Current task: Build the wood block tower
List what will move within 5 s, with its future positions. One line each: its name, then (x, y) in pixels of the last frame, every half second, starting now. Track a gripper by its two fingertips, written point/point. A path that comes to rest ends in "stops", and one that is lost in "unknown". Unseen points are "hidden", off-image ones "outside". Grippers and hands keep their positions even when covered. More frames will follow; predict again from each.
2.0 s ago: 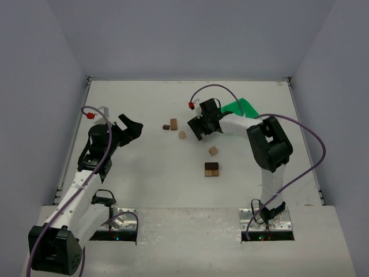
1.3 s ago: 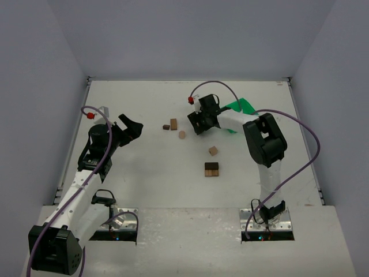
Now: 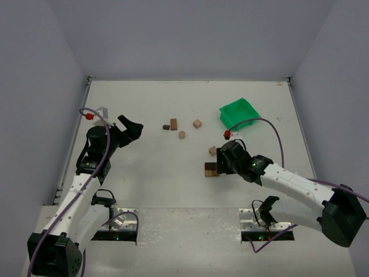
robot's right gripper: (216, 166)/(228, 166) (211, 175)/(223, 175) (207, 174)/(218, 174) (206, 173)/(218, 173) stops

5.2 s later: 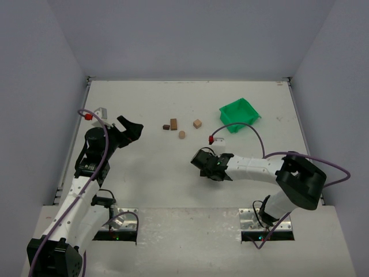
robot's left gripper: (126, 132)/(142, 126) (126, 131)/(142, 126) (126, 131)/(142, 126) (127, 132)/(142, 126) (140, 136)/(156, 131) (140, 133)/(157, 128) (137, 134)/(154, 129) (136, 134)/(153, 129) stops
robot's right gripper: (206, 170)/(218, 172) (205, 170)/(219, 172) (200, 170)/(219, 171) (199, 164)/(219, 163) (215, 153)/(234, 154) (204, 147)/(223, 144) (205, 149)/(218, 146) (207, 150)/(217, 148) (209, 151)/(216, 150) stops

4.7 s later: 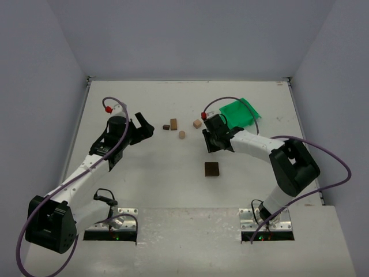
robot's right gripper: (209, 148)/(213, 147) (209, 157)/(214, 157) (209, 167)/(213, 167) (208, 169)/(213, 168) (207, 168)/(212, 168) (207, 168)/(213, 168) (205, 167)/(212, 167) (204, 166)/(212, 167) (204, 165)/(213, 165) (192, 145)/(212, 141) (186, 127)/(201, 117)

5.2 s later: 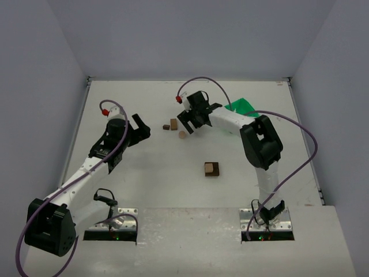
light wooden cube: hidden (197, 123) (197, 123) hidden (202, 125) (212, 140) (220, 159) (218, 165) stops
robot's left gripper: (131, 135)/(148, 129) (130, 135)/(148, 128) (130, 135)/(147, 128) (129, 134)/(147, 127) (128, 133)/(146, 126) (130, 131)/(148, 125) (135, 128)/(153, 124) stops
robot's right gripper: (189, 128)/(202, 118) (192, 126)/(201, 120) (193, 125)/(200, 121) (194, 124)/(198, 122) (195, 124)/(197, 120) (219, 144)/(218, 139) (221, 161)/(220, 156) (218, 167)/(218, 162) (218, 169)/(217, 165) stops

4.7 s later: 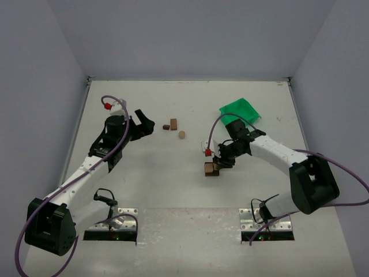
robot's left gripper: (136, 127)/(153, 123) (135, 127)/(153, 123) (135, 127)/(153, 123) (135, 127)/(153, 123) (135, 127)/(153, 123) (136, 127)/(153, 123) (136, 127)/(154, 123) (136, 127)/(154, 123) (137, 127)/(154, 124) (138, 128)/(155, 125) (156, 134)/(172, 134)
robot's right gripper: (216, 168)/(216, 164) (216, 169)/(216, 165) (216, 169)/(216, 165) (216, 169)/(216, 165) (217, 169)/(216, 165) (216, 170)/(216, 166) (216, 171)/(216, 166) (215, 171)/(215, 166) (216, 173)/(215, 163) (222, 177)/(220, 156) (205, 132)/(212, 110)

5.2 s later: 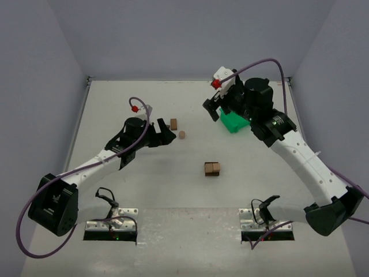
robot's left gripper: (161, 137)/(176, 136) (185, 157)/(185, 157) (198, 162)/(198, 162) (198, 163)/(198, 163) (202, 166)/(202, 166) (204, 166)/(204, 166) (206, 165)/(206, 165) (204, 162)/(204, 162) (203, 161)/(203, 161) (201, 160)/(201, 160) (200, 159)/(200, 159)
robot's right gripper: (203, 104)/(220, 87) (228, 145)/(228, 145) (224, 163)/(224, 163) (220, 165)/(220, 165) stops

